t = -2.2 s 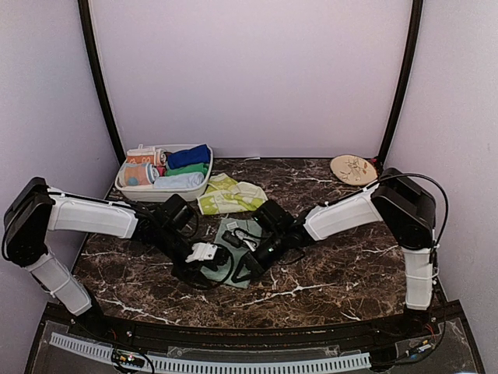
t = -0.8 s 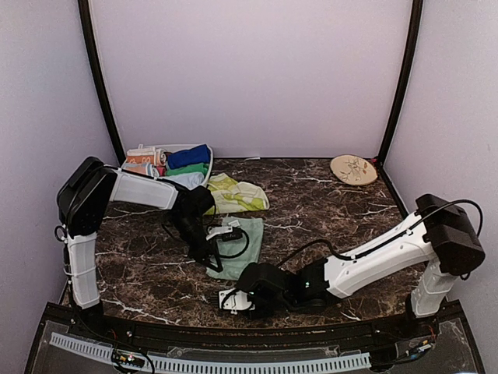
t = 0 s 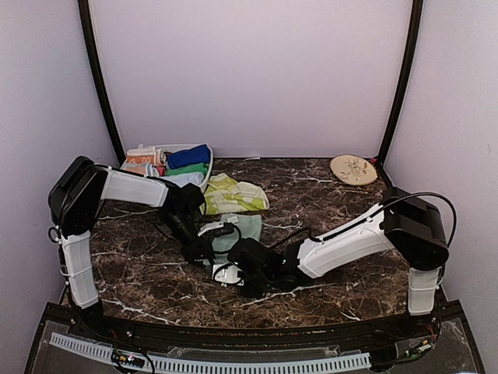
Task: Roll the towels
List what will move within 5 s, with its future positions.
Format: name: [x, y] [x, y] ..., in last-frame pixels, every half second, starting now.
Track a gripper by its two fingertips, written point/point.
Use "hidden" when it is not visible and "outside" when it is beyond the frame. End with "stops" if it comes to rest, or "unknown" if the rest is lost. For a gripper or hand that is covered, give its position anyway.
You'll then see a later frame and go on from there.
robot's left gripper: [214, 262]/[213, 271] [192, 252]/[190, 267] [224, 258]/[217, 277] [224, 256]/[221, 268] [222, 257]/[221, 264] [218, 265]/[218, 266] [216, 269]/[215, 269] [213, 267]/[211, 275] [204, 259]/[203, 267] stops
robot's right gripper: [234, 278]/[234, 274] [240, 268]/[240, 268] [236, 262]/[236, 262] [239, 261]/[242, 261] [267, 230]/[287, 216] [261, 279]/[270, 249] [233, 291]/[232, 273] [229, 277]/[229, 264] [230, 273]/[231, 266] [228, 268]/[230, 262] [226, 268]/[226, 268]

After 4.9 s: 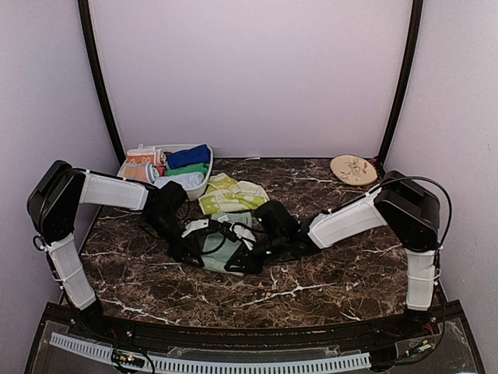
pale green towel: [226, 243] [224, 243] [225, 241] [226, 239] [228, 236] [228, 236] [222, 254] [219, 255] [218, 254] [216, 250] [213, 244]
robot's left gripper: [203, 259]/[202, 266] [196, 240]/[194, 254] [212, 259]/[206, 274] [213, 255]/[208, 270] [216, 254]/[213, 264] [213, 254]/[213, 257] [207, 277]/[206, 279] [207, 279]/[206, 281] [206, 277]/[204, 280] [203, 266]/[200, 273] [195, 244]/[194, 256]
robot's right gripper: [226, 269]/[228, 266] [224, 260]/[224, 260] [228, 259]/[228, 259] [229, 259]/[229, 259] [230, 259]/[230, 259] [252, 238]/[261, 233] [281, 232]/[303, 210] [231, 299]/[231, 271] [213, 278]/[213, 278] [219, 270]/[219, 270] [214, 263]/[214, 263]

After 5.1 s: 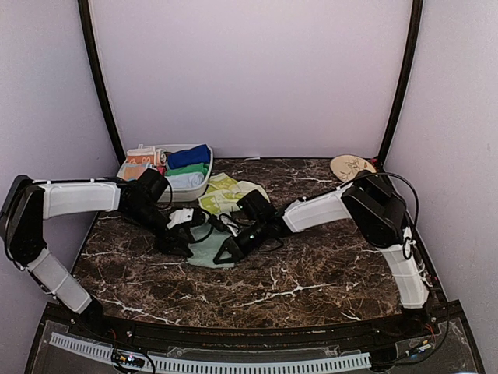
pale green towel: [212, 243] [214, 238] [214, 239] [218, 240] [212, 251] [207, 250] [204, 249] [200, 248] [197, 247] [206, 266] [210, 274]
robot's left gripper: [194, 242]/[192, 256] [209, 246]/[205, 264] [208, 254]/[205, 272] [211, 258]/[211, 260] [207, 273]/[207, 273] [202, 270]/[202, 270] [201, 269]/[201, 269] [200, 269]/[199, 269] [175, 241]/[175, 253] [170, 242]/[172, 254] [177, 231]/[180, 243]
robot's right gripper: [217, 262]/[217, 262] [220, 258]/[220, 258] [220, 259]/[220, 259] [222, 260]/[222, 261] [252, 242]/[273, 231] [241, 282]/[246, 252] [220, 287]/[216, 270] [211, 269]/[210, 264] [206, 266]/[206, 265] [210, 282]/[210, 281] [215, 290]/[216, 289]

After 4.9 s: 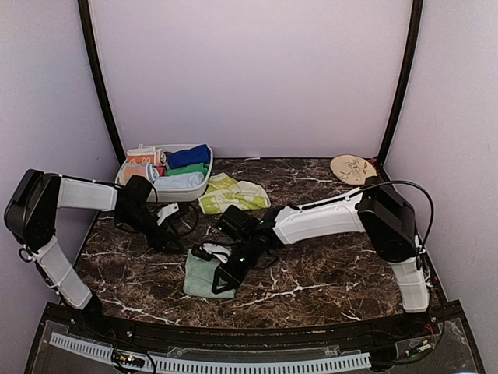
pale green towel: [210, 275] [211, 272] [212, 270] [212, 266] [208, 260] [206, 258] [206, 258] [204, 258] [198, 257] stops
robot's left gripper: [180, 238]/[183, 249] [188, 234]/[185, 253] [204, 273]/[198, 291] [204, 275]/[202, 279] [200, 269]/[199, 272] [199, 270]/[198, 272] [198, 270]/[197, 272] [196, 268]/[195, 273] [170, 242]/[170, 252] [161, 234]/[162, 245] [189, 257]/[185, 271]
robot's right gripper: [215, 293]/[216, 292] [218, 284]/[219, 285] [217, 283]/[218, 284] [222, 271]/[227, 274] [252, 255]/[272, 245] [238, 286]/[245, 255] [215, 286]/[212, 267] [208, 269]/[207, 262] [202, 265]/[202, 262] stops

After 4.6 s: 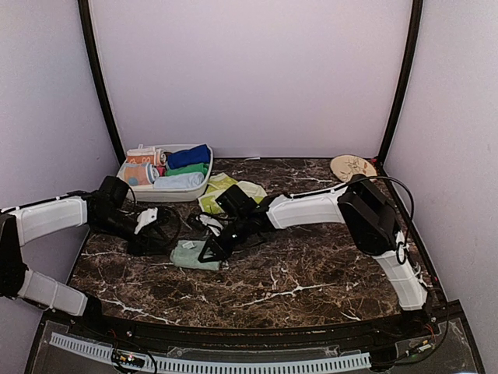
pale green towel: [196, 256] [199, 259] [204, 257] [212, 253] [215, 252] [215, 254] [213, 254] [211, 251] [211, 247] [210, 244] [207, 245]
robot's left gripper: [168, 240]/[167, 253] [193, 259]/[189, 271] [197, 251]/[195, 266] [205, 252]/[203, 261] [208, 253]/[206, 261] [211, 256]/[208, 263] [210, 258]/[207, 266] [197, 254]/[194, 262] [162, 190]/[164, 207] [186, 225]/[184, 245] [202, 231]/[196, 250]
robot's right gripper: [202, 263]/[203, 262] [203, 264]/[204, 264] [206, 259]/[210, 259] [217, 252]/[224, 252] [266, 221]/[290, 210] [229, 290]/[232, 258] [218, 272]/[217, 253] [212, 265]/[213, 255] [214, 256]/[216, 251] [214, 249]/[217, 247] [210, 246]/[213, 245]

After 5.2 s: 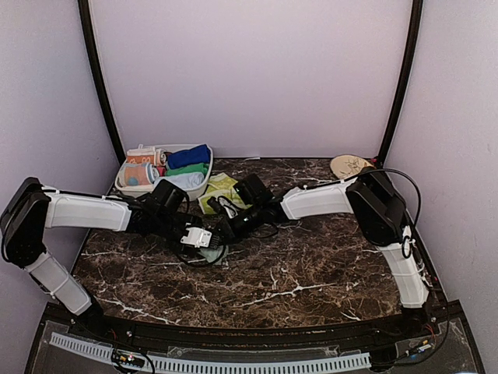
pale green towel: [206, 245] [209, 241] [206, 241] [190, 195] [184, 162] [188, 164] [187, 164] stops
robot's left gripper: [205, 230]/[199, 250] [205, 227]/[202, 243] [205, 226]/[201, 249] [198, 209]/[197, 215] [176, 150]/[177, 155] [185, 153]/[186, 172] [182, 151]/[181, 176] [176, 142]/[176, 167] [124, 176]/[145, 188] [127, 199]/[150, 203] [116, 203]/[141, 205]
robot's right gripper: [209, 244]/[212, 244] [207, 239]/[209, 239] [203, 242]/[205, 242] [209, 212]/[221, 212] [260, 177]/[278, 175] [263, 194]/[281, 193] [262, 190]/[280, 189] [267, 189]/[288, 187] [353, 177]/[381, 180] [383, 194]/[411, 201] [379, 195]/[405, 199]

